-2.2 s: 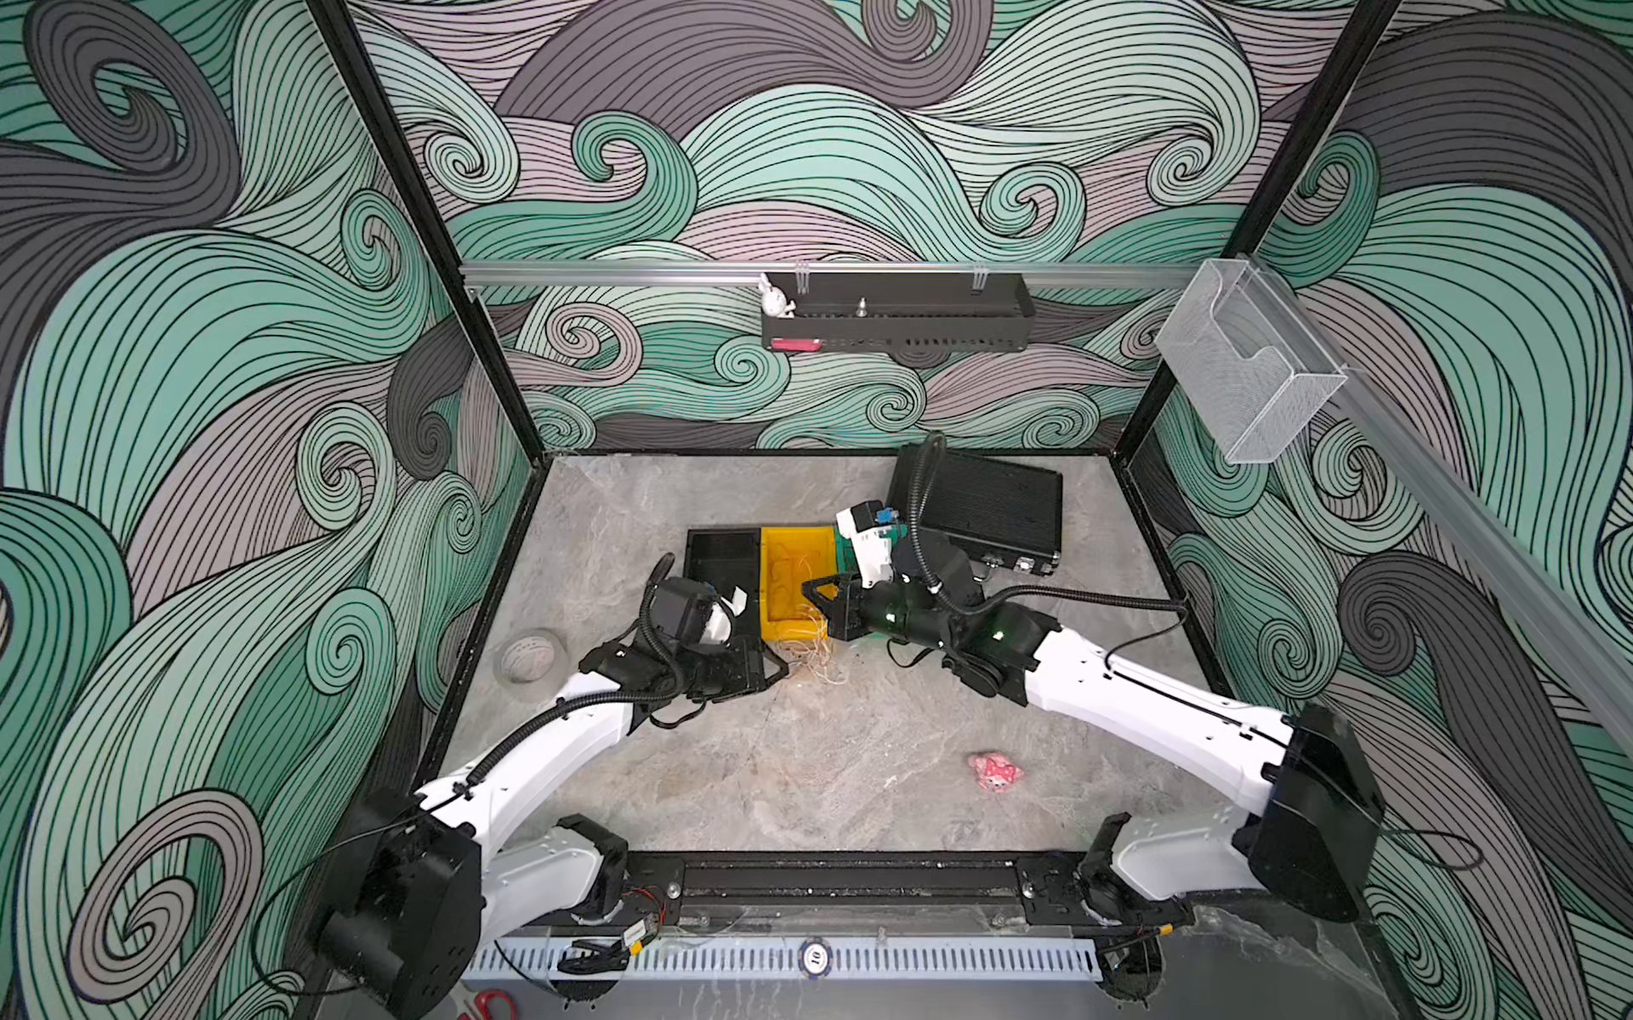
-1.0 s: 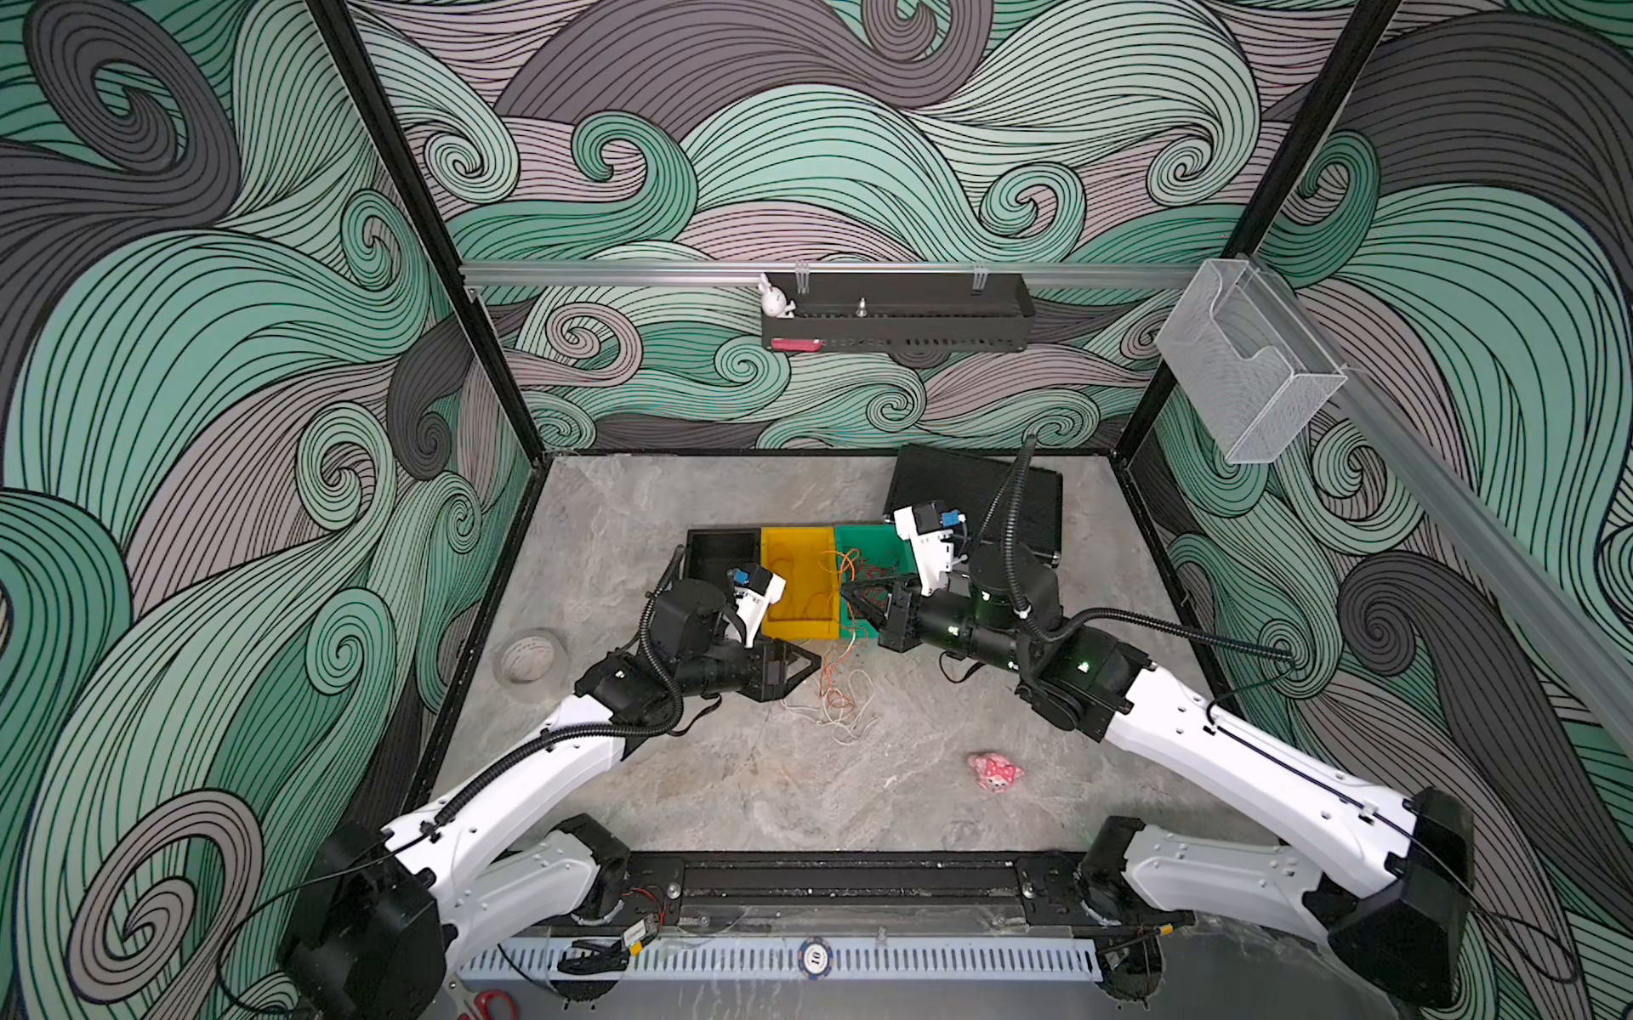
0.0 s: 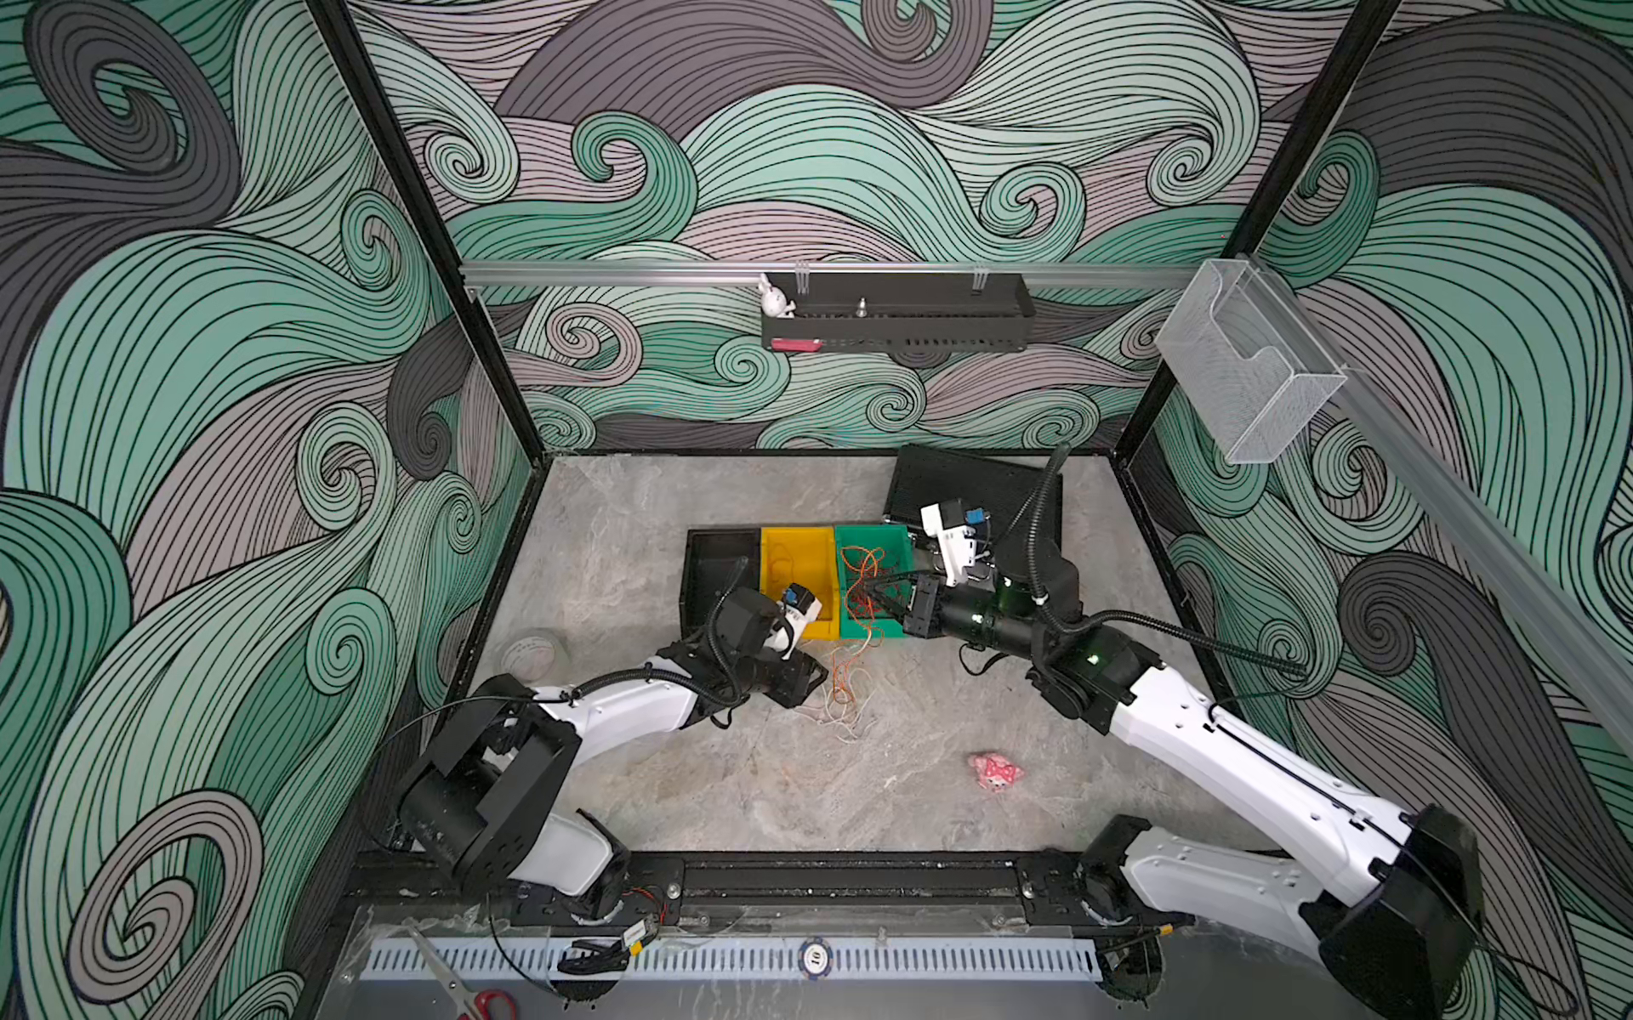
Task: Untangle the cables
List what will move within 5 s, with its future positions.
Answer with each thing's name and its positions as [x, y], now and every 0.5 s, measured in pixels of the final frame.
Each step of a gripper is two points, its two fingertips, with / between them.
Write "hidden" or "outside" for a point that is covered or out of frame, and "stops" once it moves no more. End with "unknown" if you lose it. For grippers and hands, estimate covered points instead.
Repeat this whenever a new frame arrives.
orange cable: [852, 630] [863, 627] [913, 616] [948, 608] [995, 571] [964, 596] [949, 605] [954, 599] [939, 612] [909, 661] [895, 675]
white cable: [840, 676] [841, 677] [836, 671] [819, 674] [806, 671] [834, 674] [853, 680] [856, 686] [860, 686] [875, 693] [869, 700]
white cable: [840, 709] [842, 707] [842, 702] [832, 705] [827, 706] [842, 705] [853, 704] [854, 706] [857, 706] [873, 708] [870, 715]
robot's left gripper: [806, 663]/[827, 676] [827, 659]/[828, 660] [802, 681]/[803, 681] [774, 691]/[775, 691] [765, 694]/[772, 695] [766, 677]/[795, 682] [853, 658]/[878, 668] [884, 670]/[905, 680] [904, 660]/[905, 660] [868, 646]/[880, 653] [861, 644]/[882, 655]
robot's right gripper: [865, 585]/[865, 585] [874, 583]/[875, 583] [962, 552]/[963, 552] [1017, 544]/[1018, 545] [1023, 551]/[1024, 551] [980, 561]/[981, 562] [967, 571]/[968, 571] [967, 571]/[968, 572] [956, 590]/[956, 590] [914, 617]/[914, 617] [888, 632]/[888, 632]

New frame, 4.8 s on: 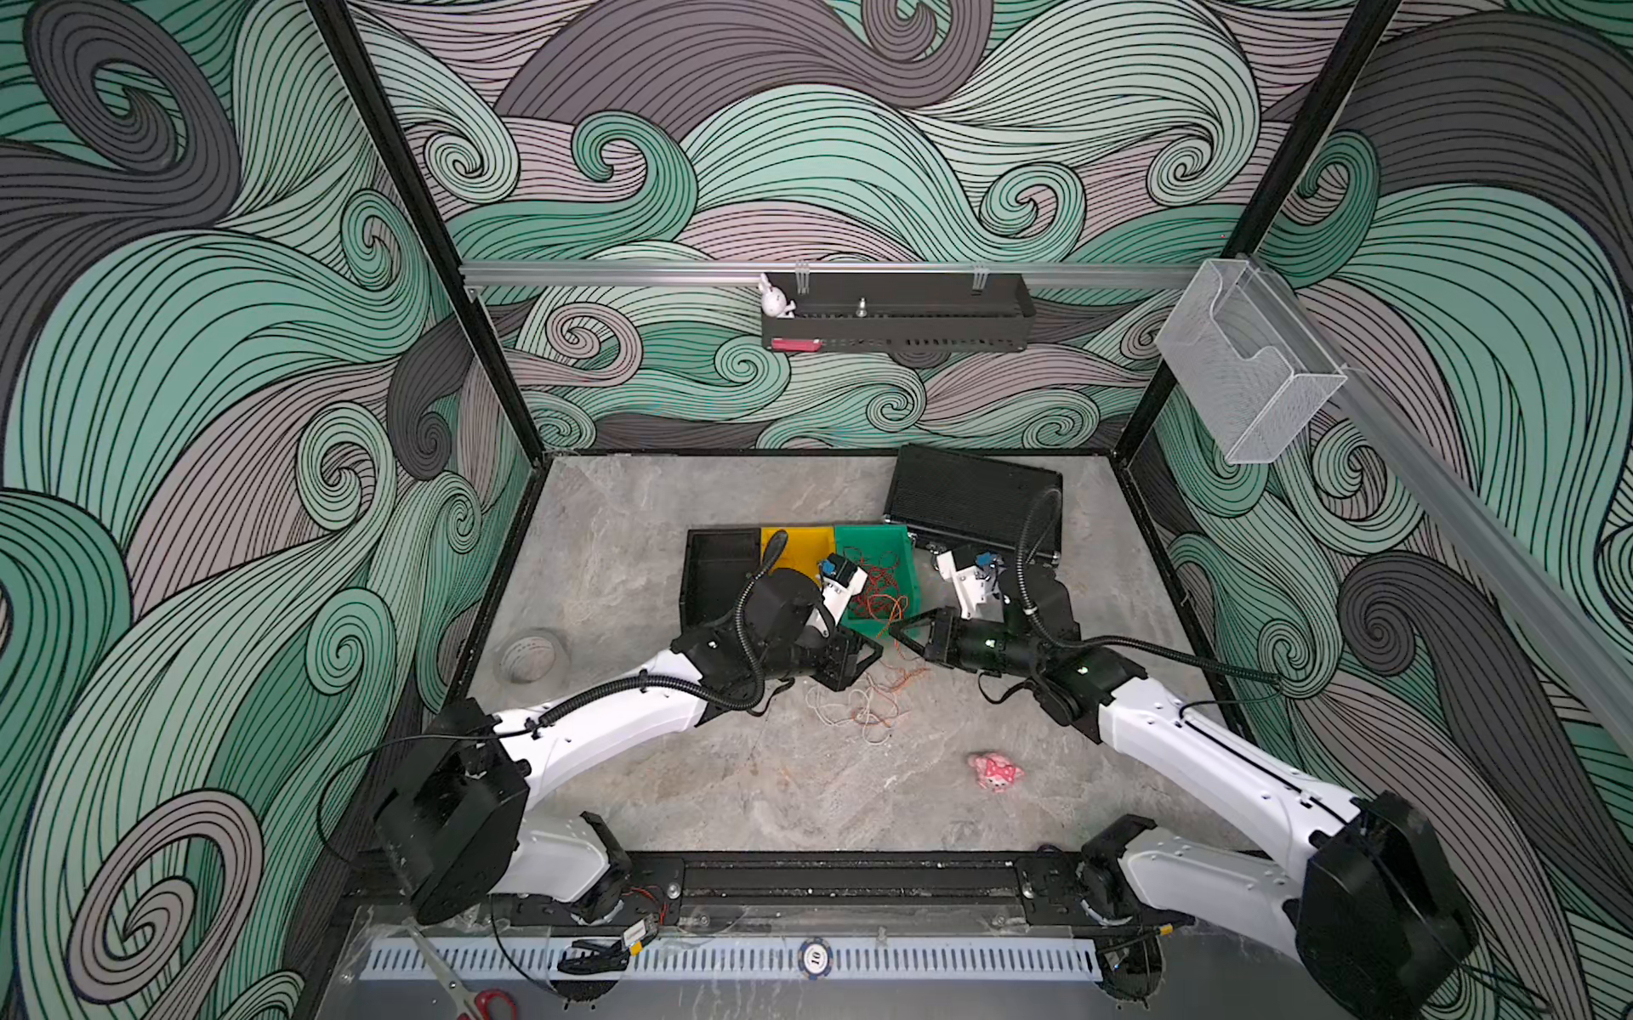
orange cable: [898, 673] [889, 679] [884, 681] [881, 681] [880, 681] [880, 681] [879, 679] [876, 677] [874, 674] [867, 676] [860, 677]
robot's left gripper: [862, 642]/[881, 652] [862, 645]/[887, 658] [867, 654]/[892, 672] [875, 643]/[894, 659] [864, 637]/[887, 660] [852, 615]/[893, 663] [871, 628]/[896, 662] [887, 642]/[888, 643] [879, 643]/[879, 644] [869, 624]/[870, 625] [860, 615]/[861, 616]
robot's right gripper: [891, 629]/[892, 629] [882, 635]/[883, 635] [876, 634]/[876, 634] [872, 632]/[873, 632] [871, 632]/[872, 632] [870, 630]/[870, 630] [869, 627]/[870, 628] [869, 625]/[870, 626] [885, 612]/[900, 618] [910, 659]/[929, 667] [882, 700]/[901, 704]

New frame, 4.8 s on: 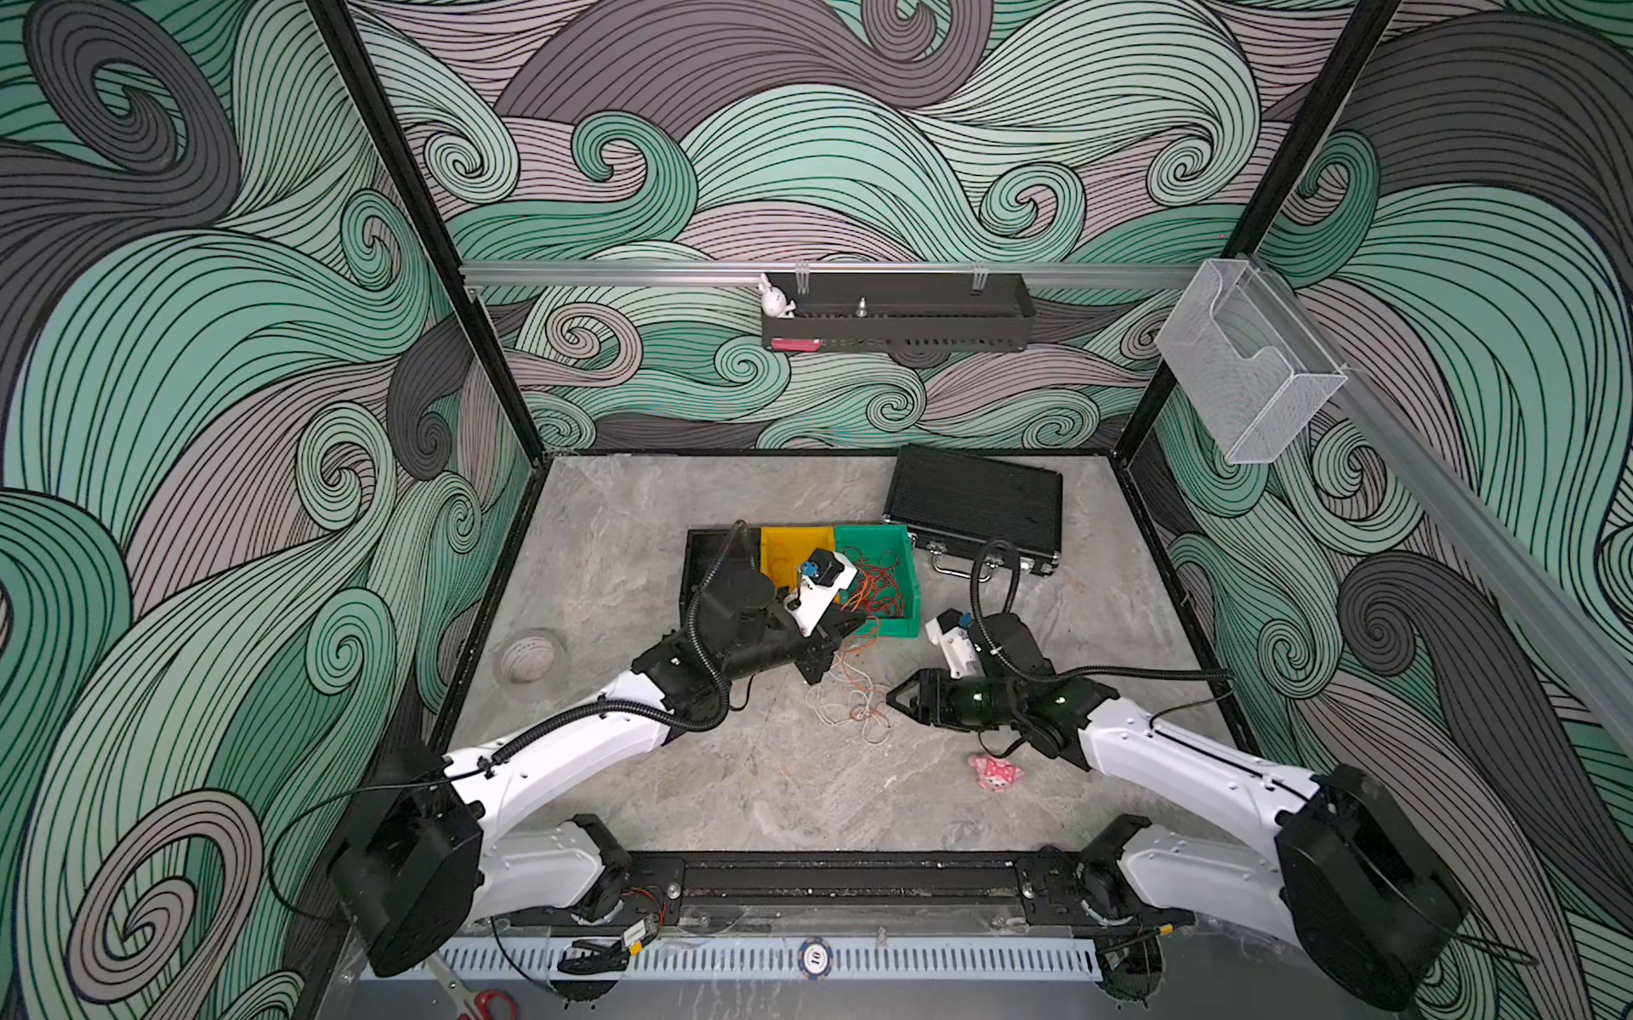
robot's left gripper: [862, 616]/[863, 617] [857, 615]/[857, 617] [848, 613]/[850, 614] [840, 618]/[841, 619] [840, 617]/[841, 618] [841, 615]/[842, 616] [841, 615]/[842, 616] [841, 611]/[842, 612] [837, 618]/[837, 619] [845, 658]/[846, 659] [846, 671]/[847, 672]
robot's right gripper: [888, 700]/[909, 705] [870, 699]/[881, 700] [879, 679]/[880, 679] [877, 671]/[893, 668] [856, 688]/[880, 680] [861, 675]/[883, 666] [850, 705]/[873, 690] [863, 695]/[865, 694] [872, 670]/[873, 670] [865, 663]/[866, 662] [857, 645]/[858, 645]

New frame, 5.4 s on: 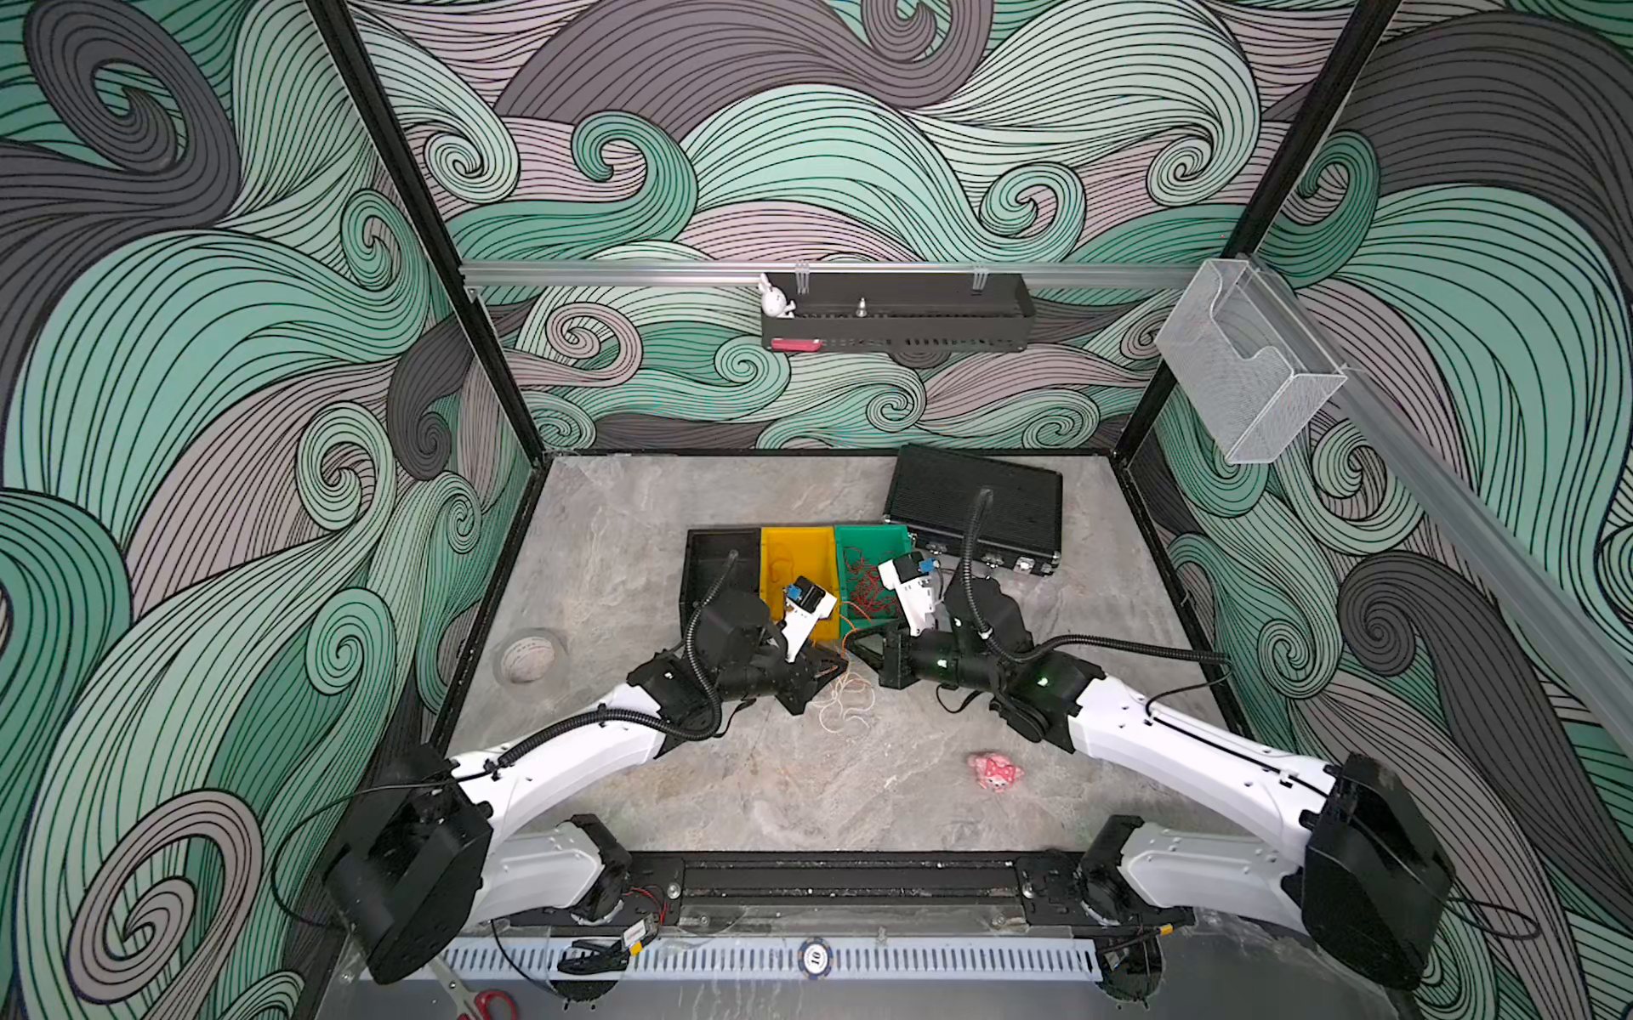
orange cable: [847, 676] [845, 678] [840, 676] [832, 658] [826, 642] [815, 623] [801, 604] [796, 558] [799, 577] stops
white cable: [850, 699] [847, 701] [837, 696] [829, 688] [821, 680] stops
white cable: [855, 714] [850, 714] [842, 714] [832, 706] stops
robot's left gripper: [839, 660]/[846, 666] [847, 663]/[848, 663] [837, 646]/[838, 648] [836, 626]/[837, 627] [836, 618]/[837, 619] [826, 606]/[827, 607] [808, 571]/[810, 572] [809, 533]/[811, 533] [813, 542]/[814, 543] [806, 577]/[807, 577] [805, 601]/[806, 602]
robot's right gripper: [845, 641]/[846, 640] [839, 640]/[839, 640] [868, 627]/[890, 624] [846, 681]/[880, 680] [828, 672]/[852, 670] [831, 665]/[832, 665] [846, 677]/[848, 677] [853, 678]/[854, 677] [865, 671]/[867, 671] stops

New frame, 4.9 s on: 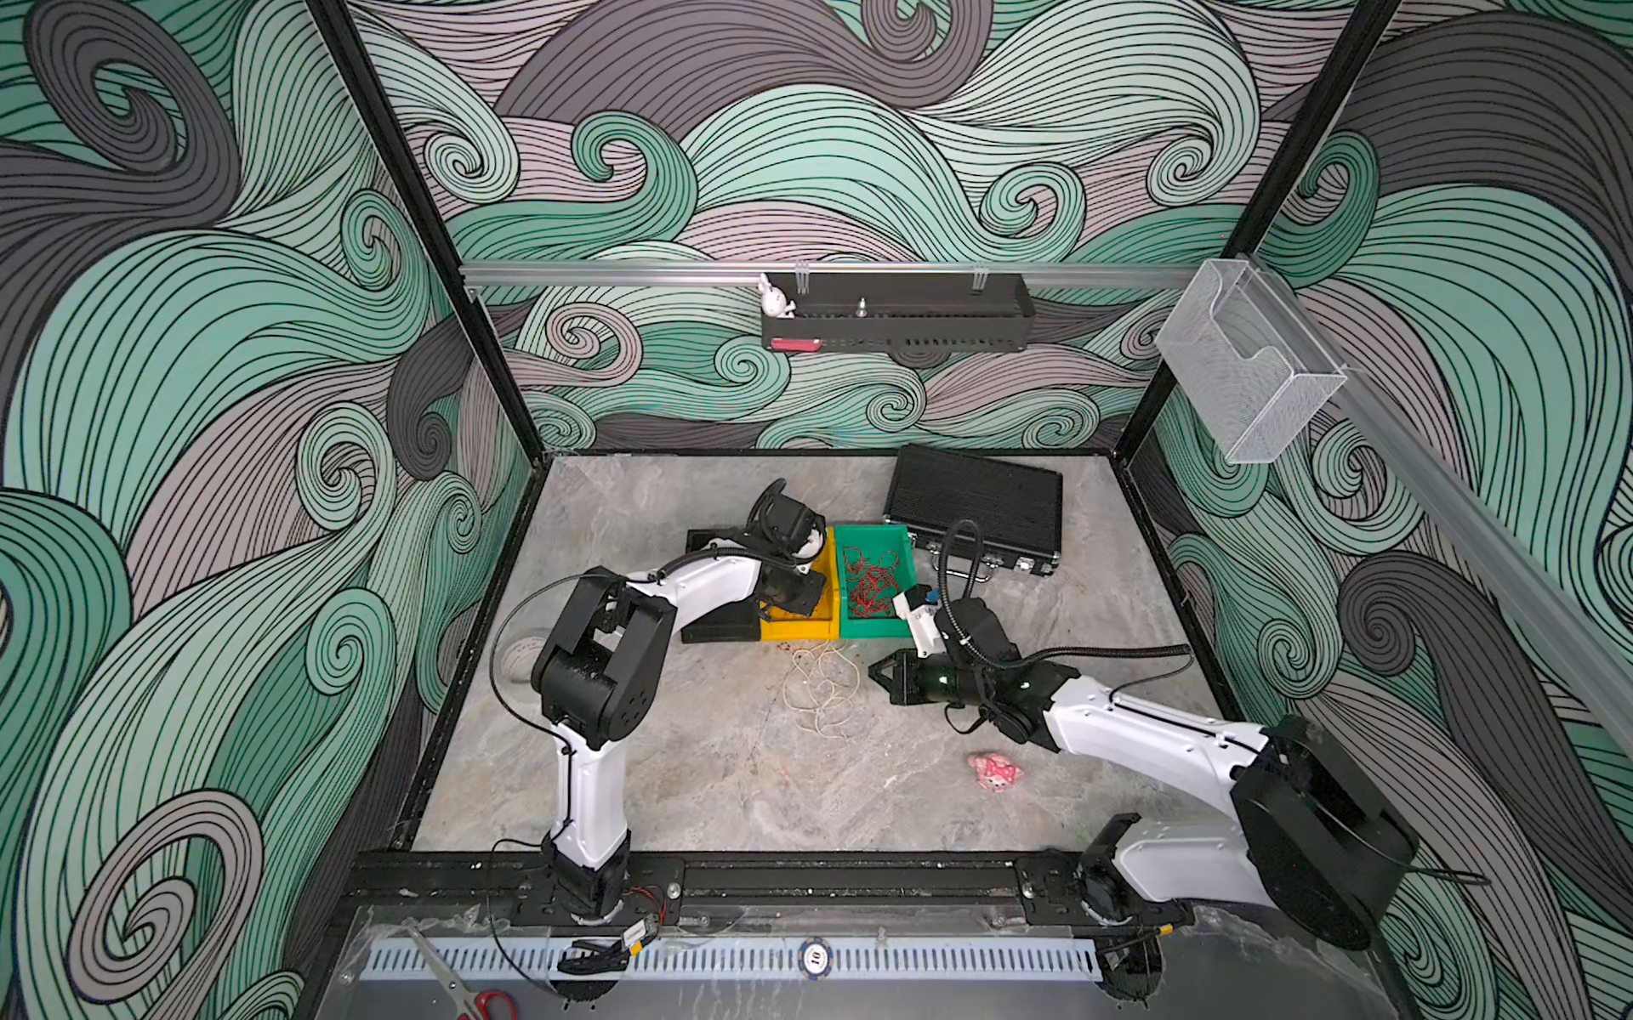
robot's left gripper: [805, 597]/[807, 598] [793, 596]/[820, 605] [787, 554]/[824, 566] [755, 598]/[797, 609] [736, 664]/[781, 670] [735, 674]/[780, 676] [748, 689]/[790, 688] [763, 696]/[795, 695] [779, 693]/[793, 692] [786, 684]/[787, 684] [768, 662]/[769, 662]
robot's right gripper: [869, 672]/[871, 672] [870, 672]/[872, 672] [874, 668]/[876, 668] [854, 683]/[874, 681] [821, 680]/[849, 677] [825, 702]/[839, 698] [837, 700]/[838, 700] [827, 706]/[829, 705] [846, 690]/[870, 683] [849, 689]/[866, 685] [875, 670]/[876, 670]

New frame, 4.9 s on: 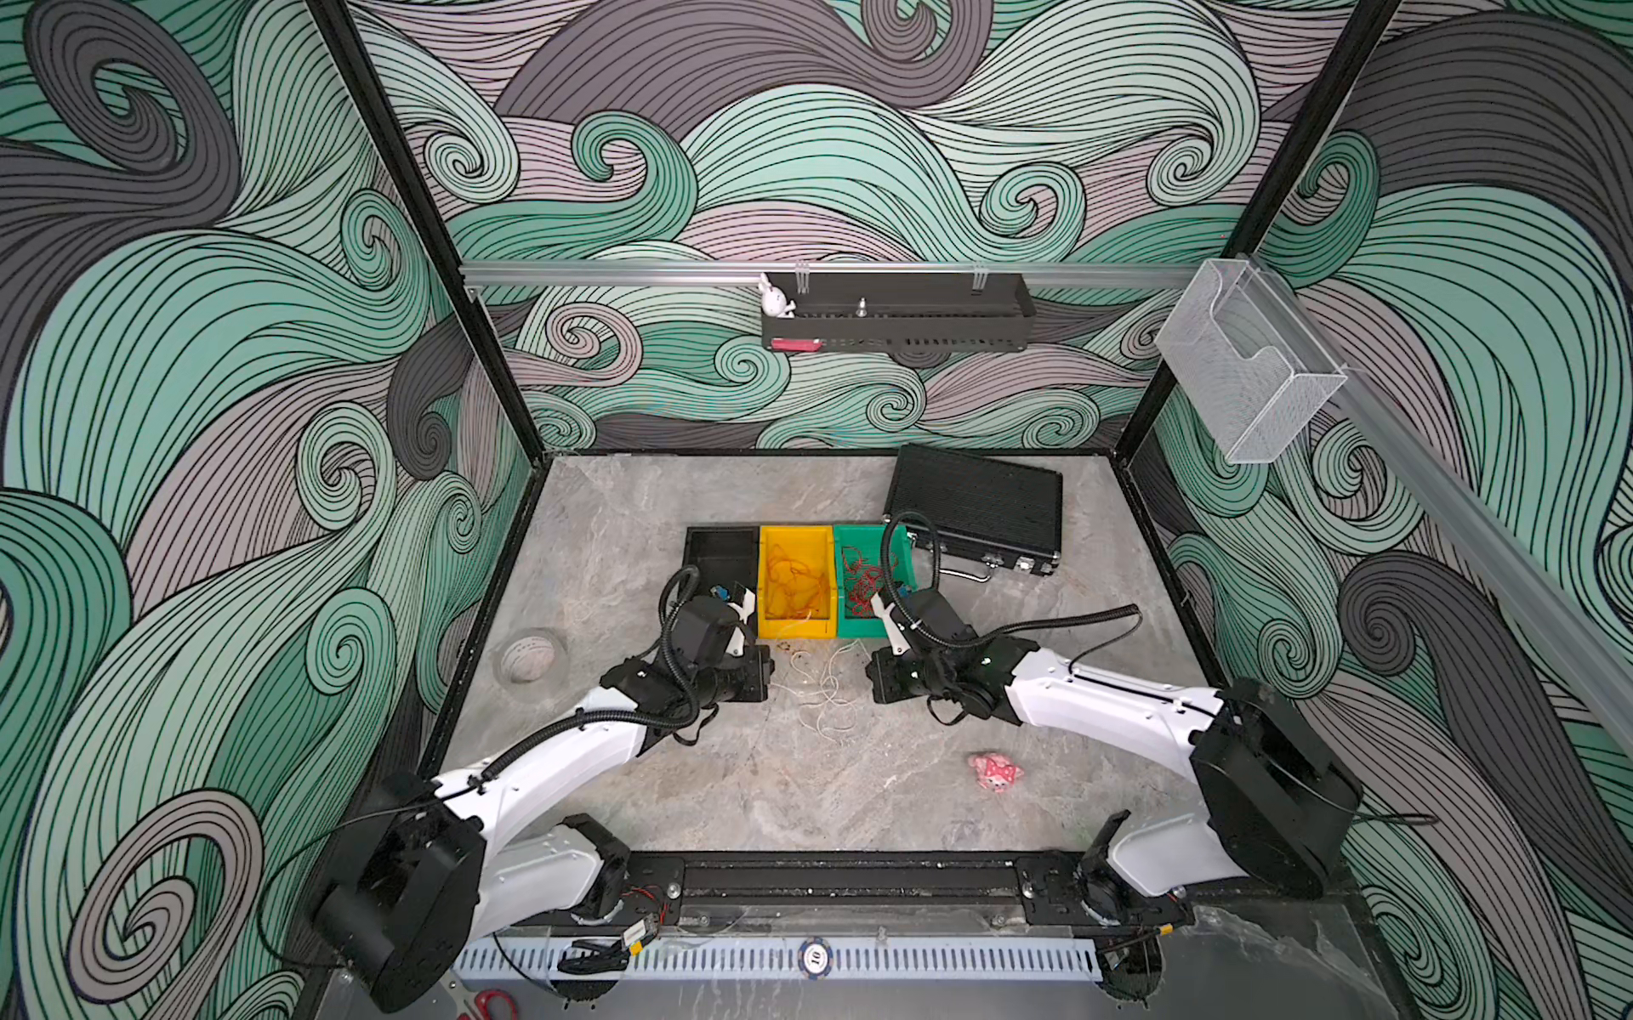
white cable: [816, 663] [820, 653] [822, 637] [826, 622] [837, 622] [845, 637] [840, 662] [834, 674] stops
robot's left gripper: [771, 667]/[772, 667] [732, 644]/[733, 644] [718, 639]/[719, 638] [744, 639]/[746, 639] [784, 620]/[785, 620] [826, 656]/[827, 656] [827, 664]/[833, 666] [826, 676]/[849, 682] [842, 687]/[843, 687] [832, 669]/[833, 669] [831, 668]/[832, 668]
robot's right gripper: [868, 671]/[870, 671] [926, 661]/[928, 661] [952, 649]/[953, 649] [916, 603]/[917, 603] [891, 598]/[891, 598] [859, 618]/[860, 618] [854, 658]/[856, 658] [846, 653]/[847, 653] [840, 655]/[843, 656] [861, 652]/[883, 654] [849, 684]/[866, 688]

